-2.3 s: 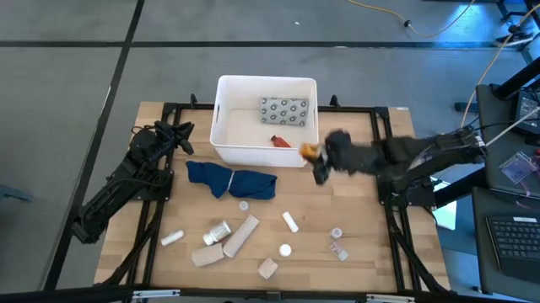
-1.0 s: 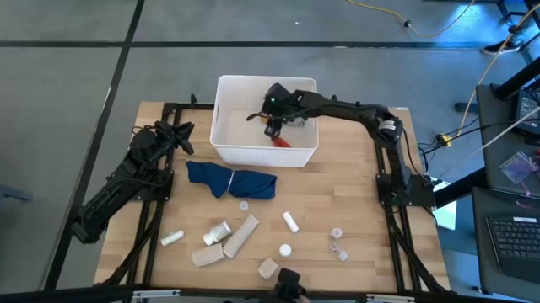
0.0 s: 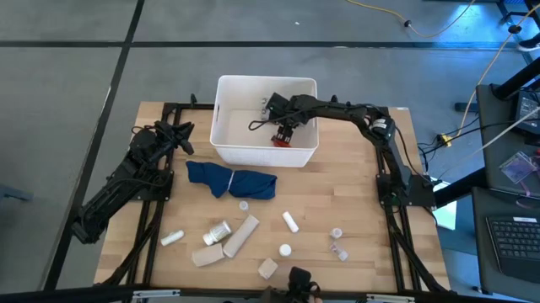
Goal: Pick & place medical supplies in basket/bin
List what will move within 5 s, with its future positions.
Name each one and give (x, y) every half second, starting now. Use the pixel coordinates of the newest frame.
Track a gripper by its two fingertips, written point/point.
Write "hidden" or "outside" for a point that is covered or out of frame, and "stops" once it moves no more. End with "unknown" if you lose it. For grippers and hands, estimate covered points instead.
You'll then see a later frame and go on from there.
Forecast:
white plastic bin: (264, 120) (264, 120) (264, 120) (267, 129) (283, 151) (283, 151) (280, 146) (269, 122) (275, 94) (269, 108) (265, 123)
grey patterned packet: (283, 111) (283, 111) (283, 111) (286, 116) (298, 175) (295, 174) (291, 168) (285, 142) (285, 118) (282, 129) (278, 143)
small red bottle: (281, 142) (281, 142) (281, 142) (284, 156) hidden hidden hidden hidden hidden hidden hidden
blue cloth bundle: (231, 180) (231, 180) (231, 180) (231, 180) (232, 193) stops
small grey-white roll: (244, 205) (244, 205) (244, 205) (244, 205) (238, 218) stops
robot's right gripper: (285, 130)/(289, 120) (288, 132)/(293, 120) (283, 118)/(290, 104) (287, 168)/(293, 152) (295, 186)/(301, 170) (282, 188)/(288, 170) (296, 196)/(298, 186) (297, 155)/(297, 154) (300, 125)/(300, 125) (295, 147)/(295, 147) (293, 160)/(293, 159)

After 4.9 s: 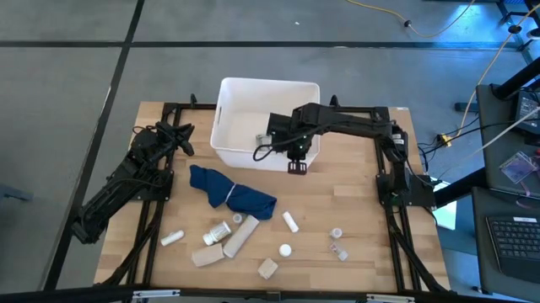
robot's right gripper: (293, 160)/(293, 160) (292, 150)/(292, 149) (290, 152)/(291, 145) (291, 151)/(295, 137) (316, 198)/(324, 186) (331, 221)/(342, 211) (329, 234)/(341, 222) (326, 235)/(340, 222) (329, 237)/(343, 228) (329, 238)/(341, 229) (331, 237)/(338, 231)

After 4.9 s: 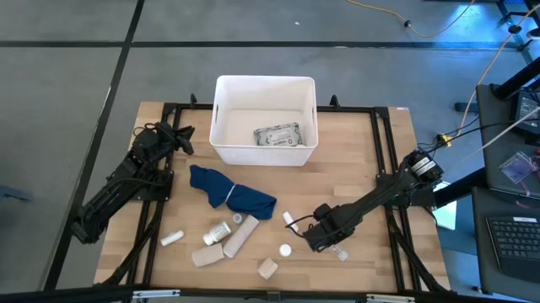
robot's right gripper: (330, 237)/(339, 230) (320, 230)/(325, 225) (279, 200)/(281, 191) (269, 124)/(273, 116) (279, 126)/(283, 121) (279, 136)/(283, 132) (280, 139)/(286, 132) (276, 126)/(284, 119) (294, 184)/(299, 170) (328, 243)/(339, 232) (340, 252)/(350, 242)

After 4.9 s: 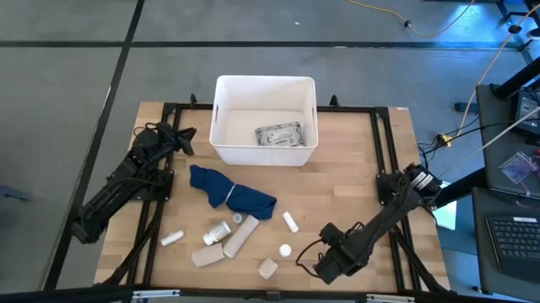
robot's right gripper: (338, 252)/(348, 242) (336, 257)/(346, 247) (335, 253)/(340, 247) (304, 245)/(306, 237) (268, 192)/(269, 183) (271, 114)/(275, 108) (282, 134)/(284, 128) (287, 144)/(289, 138) (286, 146)/(289, 136) (277, 136)/(281, 122) (293, 210)/(292, 190)

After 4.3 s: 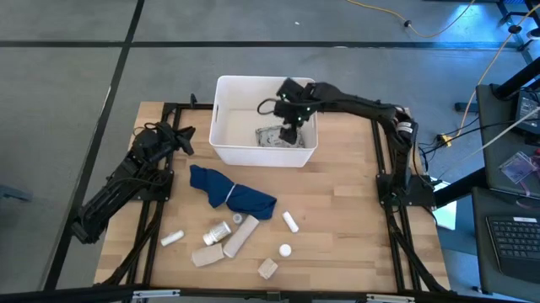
robot's left gripper: (193, 128)/(196, 129) (198, 126)/(199, 128) (193, 146)/(191, 154) (211, 166)/(206, 174) (226, 192)/(225, 201) (182, 214)/(185, 221) (177, 235)/(181, 241) (174, 239)/(176, 243) (218, 215)/(218, 218) (247, 123)/(248, 125) (245, 110)/(246, 111)
robot's right gripper: (280, 138)/(284, 125) (289, 178)/(288, 159) (297, 221)/(298, 201) (297, 213)/(301, 194) (298, 211)/(302, 192) (299, 210)/(303, 192) (299, 211)/(303, 192) (299, 211)/(303, 192) (298, 208)/(303, 190) (296, 200)/(302, 183) (296, 201)/(302, 183)

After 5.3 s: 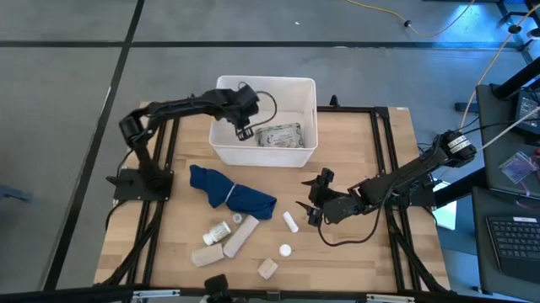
robot's left gripper: (245, 120)/(246, 122) (241, 129)/(242, 132) (237, 124)/(239, 131) (240, 113)/(241, 120) (237, 126)/(238, 132) (234, 178)/(232, 189) (240, 217)/(236, 229) (240, 214)/(236, 225) (238, 215)/(236, 226) stops

